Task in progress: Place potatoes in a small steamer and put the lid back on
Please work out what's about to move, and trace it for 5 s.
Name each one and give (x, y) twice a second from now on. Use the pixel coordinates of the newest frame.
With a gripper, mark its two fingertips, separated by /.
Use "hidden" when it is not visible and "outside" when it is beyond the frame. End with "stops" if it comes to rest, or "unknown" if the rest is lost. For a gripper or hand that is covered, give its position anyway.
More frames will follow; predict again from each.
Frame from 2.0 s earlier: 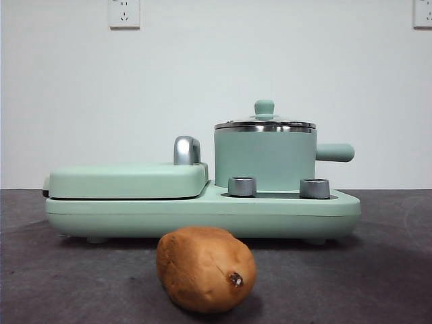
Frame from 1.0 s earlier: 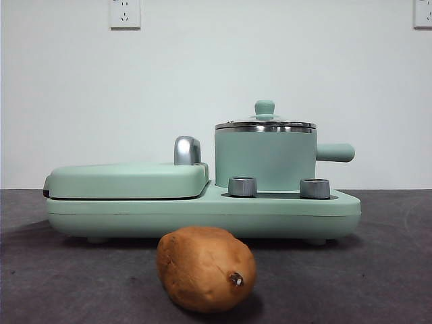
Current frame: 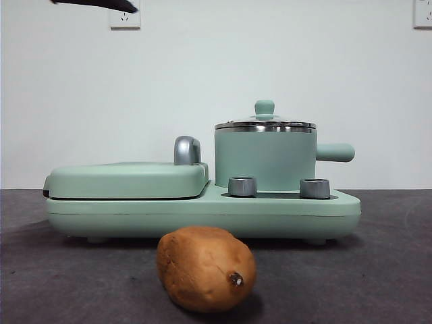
glass lid with green knob: (265, 119) (265, 119) (265, 119) (265, 119) (265, 119) (266, 119) (262, 109) (213, 50) (156, 37) (132, 40) (121, 40)
left gripper: (138, 11)/(161, 0) (190, 53)/(226, 23) (227, 86)/(269, 61) (244, 107)/(286, 93) (254, 113)/(282, 108) (257, 114)/(278, 112) (251, 103)/(271, 101) (202, 36)/(224, 33) (147, 20)/(168, 19) (123, 24)/(144, 23) (112, 25)/(133, 25)
right gripper: outside outside outside outside outside outside outside outside (233, 81)/(303, 127) (182, 202)/(270, 215) (171, 277)/(246, 265)

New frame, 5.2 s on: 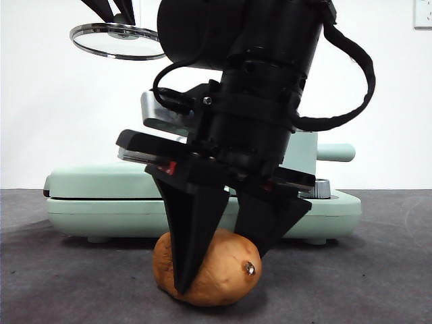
glass lid with green knob: (121, 40) (121, 40) (121, 40) (124, 40) (134, 38) (149, 35) (178, 29) (226, 64) (268, 104) (267, 111) (266, 114)
brown potato: (207, 267) (192, 156) (237, 56) (270, 105) hidden hidden hidden hidden hidden hidden hidden
left gripper: (112, 25)/(134, 25) (112, 25)/(134, 25) (113, 25)/(134, 25) (116, 24)/(138, 24) (126, 22)/(148, 22) (140, 18)/(162, 18) (168, 12)/(190, 10) (216, 51)/(237, 49) (259, 94)/(279, 92) (257, 102)/(277, 100) (257, 105)/(276, 103)
right gripper: (181, 293)/(240, 271) (170, 176)/(225, 164) (222, 67)/(260, 59) (258, 116)/(288, 109) (261, 151)/(287, 148) (262, 107)/(306, 111) outside outside outside outside outside

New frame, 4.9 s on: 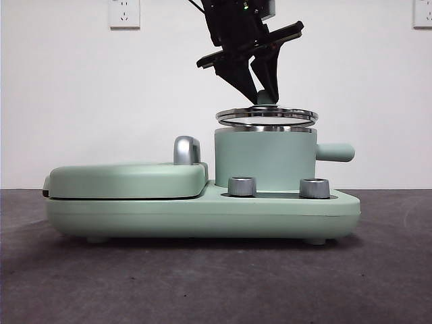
left gripper: (257, 105)/(277, 103) (256, 109)/(276, 107) (256, 115)/(275, 112) (255, 115)/(274, 113) (240, 121)/(273, 116) (184, 16)/(217, 7) outside outside outside outside outside

